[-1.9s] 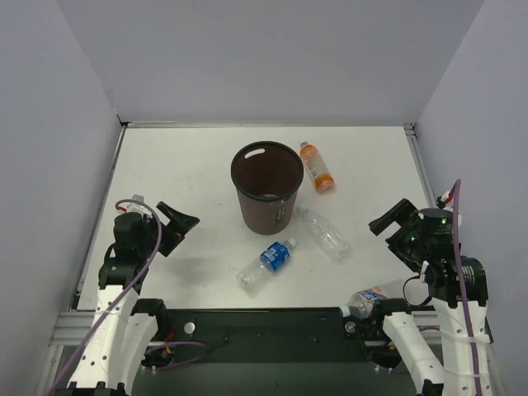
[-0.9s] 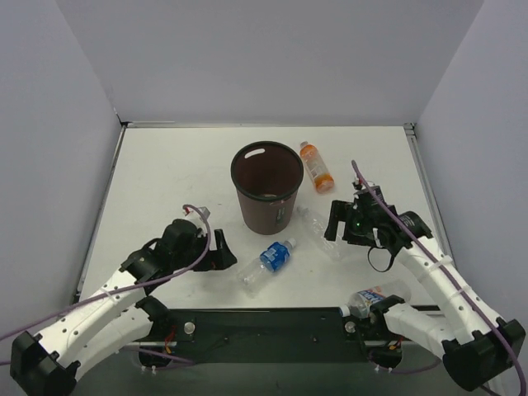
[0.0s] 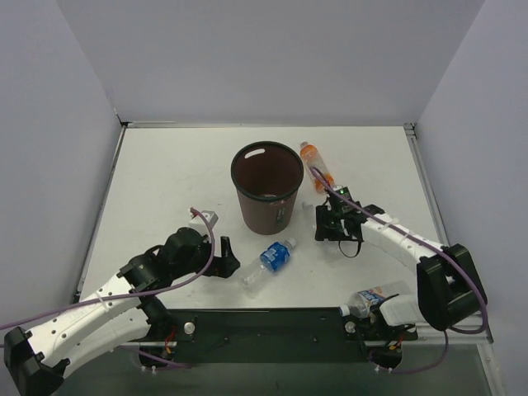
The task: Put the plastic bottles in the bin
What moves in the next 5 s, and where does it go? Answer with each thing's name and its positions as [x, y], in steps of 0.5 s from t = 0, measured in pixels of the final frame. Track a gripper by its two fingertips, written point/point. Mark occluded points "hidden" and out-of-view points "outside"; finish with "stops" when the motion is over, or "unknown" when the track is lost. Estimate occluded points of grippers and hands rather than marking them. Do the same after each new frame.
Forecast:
clear unlabelled plastic bottle: [326, 231] [341, 179] [290, 149] [269, 177] [273, 191] [269, 186] stops
plastic bottle with blue label: [266, 266] [266, 266] [266, 266] [266, 266] [266, 266] [266, 266] [266, 266] [275, 258] [286, 241] [287, 235] [294, 207]
robot's left gripper: [215, 258]/[239, 263] [218, 256]/[241, 263] [221, 253]/[244, 258] [218, 258]/[240, 259] [221, 262]/[245, 265] [225, 269]/[248, 278] [235, 269]/[257, 282] [252, 273]/[261, 280] [265, 250]/[273, 259] [264, 248]/[272, 258] [248, 240]/[270, 255]
robot's right gripper: [318, 238]/[332, 237] [335, 190]/[350, 189] [287, 153]/[301, 150] [253, 152]/[281, 144] [276, 161]/[306, 153] [318, 217]/[348, 213] [326, 245]/[355, 245] [326, 254]/[355, 256] [318, 210]/[343, 213] [313, 206]/[323, 209] [316, 185]/[324, 187]

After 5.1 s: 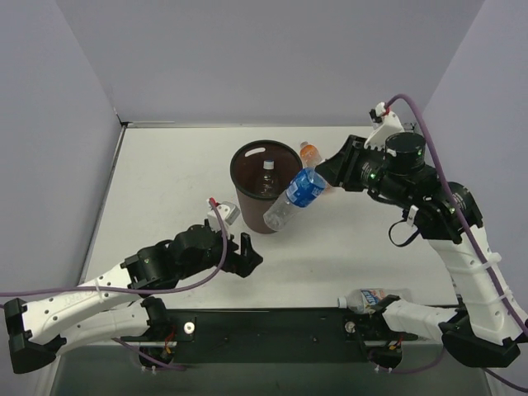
plastic bottle with blue label: [296, 197] [283, 162] [270, 181] [275, 184] stops
plastic bottle with white, blue and orange label: [375, 300] [375, 300] [375, 300] [375, 300] [375, 300] [375, 300] [375, 300] [364, 290] [322, 245] [276, 194] [257, 179]
robot's left gripper: [238, 246]/[261, 258] [225, 259]/[247, 268] [249, 270]/[270, 283] [306, 284]/[324, 306] [338, 282]/[346, 310] [339, 285]/[342, 313] [345, 292]/[347, 309] [331, 289]/[334, 298] [289, 267]/[295, 274] [249, 218]/[258, 218] [243, 208]/[250, 203]
robot's right gripper: [320, 167]/[328, 168] [297, 130]/[306, 129] [260, 147]/[291, 139] [334, 161]/[367, 164] [337, 184]/[370, 188] [337, 184]/[370, 187] [341, 185]/[371, 187] [346, 185]/[379, 189] [361, 193]/[392, 204] [354, 188]/[384, 199] [328, 184]/[356, 192]

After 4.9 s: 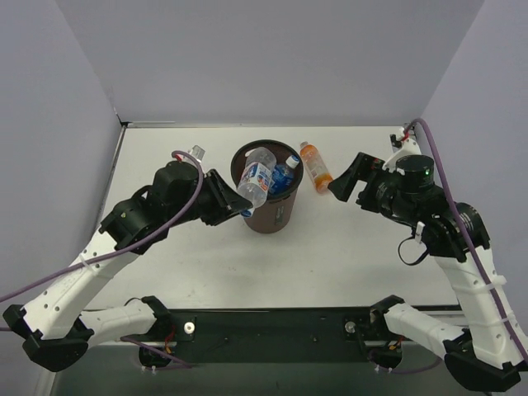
orange plastic bottle: [317, 167] [317, 167] [317, 167] [317, 167] [317, 167] [317, 167] [318, 167] [324, 149] [320, 150] [304, 163] [297, 169]
robot's left gripper: [242, 209]/[250, 204] [240, 200]/[257, 179] [209, 190]/[232, 179] [207, 177]/[234, 174] [227, 166]/[247, 163] [230, 158]/[247, 156] [219, 161]/[236, 158] [215, 151]/[234, 152] [237, 138]/[259, 165] [267, 149]/[276, 182] [291, 153]/[297, 187]
robot's right gripper: [331, 185]/[359, 193] [323, 186]/[353, 194] [317, 186]/[348, 192] [335, 172]/[362, 181] [327, 163]/[351, 171] [320, 166]/[342, 171] [315, 177]/[329, 180] [320, 164]/[330, 167] [316, 159]/[323, 169] [303, 169]/[307, 183] [300, 168]/[301, 185]

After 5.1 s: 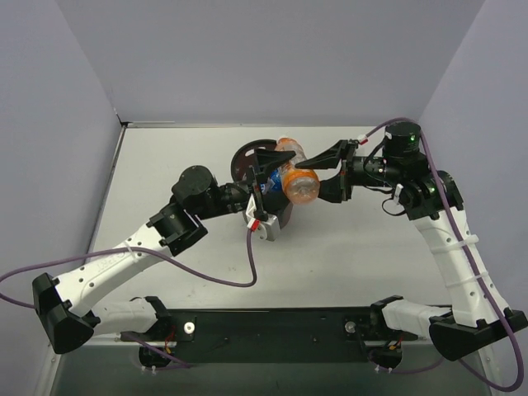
plastic bottle with blue label: [277, 185] [277, 185] [277, 185] [277, 185] [275, 190] [272, 198] stops
plastic bottle with white, blue and orange label: [257, 181] [257, 181] [257, 181] [256, 183] [253, 191] [251, 194] stops
orange plastic bottle: [295, 170] [292, 172] [270, 136] [259, 130] [262, 154] [259, 152] [251, 156] [250, 165] [259, 168] [259, 169] [256, 173]
robot's left gripper: [295, 153]/[300, 187] [298, 162]/[300, 172] [267, 114]/[277, 127] [256, 128]/[266, 137] [259, 152]/[268, 159] [249, 141]/[270, 158] [242, 140]/[262, 152] [235, 149]/[255, 161] [250, 149]/[268, 163] [246, 142]/[264, 157] [248, 150]/[265, 166]
robot's right gripper: [296, 169]/[297, 186] [294, 153]/[296, 196] [328, 138]/[323, 179] [329, 144]/[327, 181] [328, 148]/[329, 183] stops

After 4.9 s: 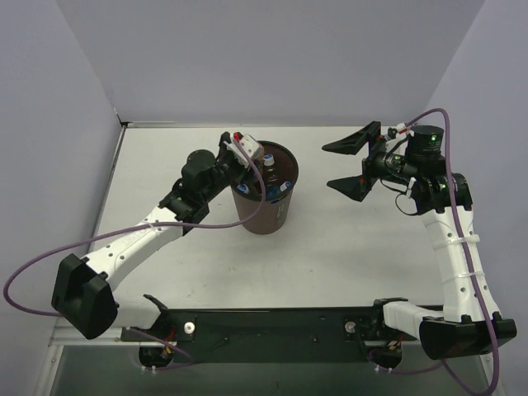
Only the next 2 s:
clear unlabelled plastic bottle: [269, 181] [271, 191] stops
plastic bottle with blue label: [271, 200] [263, 208] [258, 210] stops
plastic bottle with white, blue and orange label: [251, 196] [246, 204] stops
orange plastic bottle: [257, 172] [254, 182] [248, 184] stops
brown bin: [262, 187] [257, 195] stops
robot's left gripper: [245, 143]/[263, 160] [251, 156]/[272, 175] [244, 144]/[268, 161] [194, 172]/[223, 174] [180, 225]/[206, 221]
robot's right gripper: [324, 148]/[328, 182] [325, 147]/[329, 181] [325, 148]/[329, 182] [333, 166]/[351, 190] [342, 207]/[367, 225]

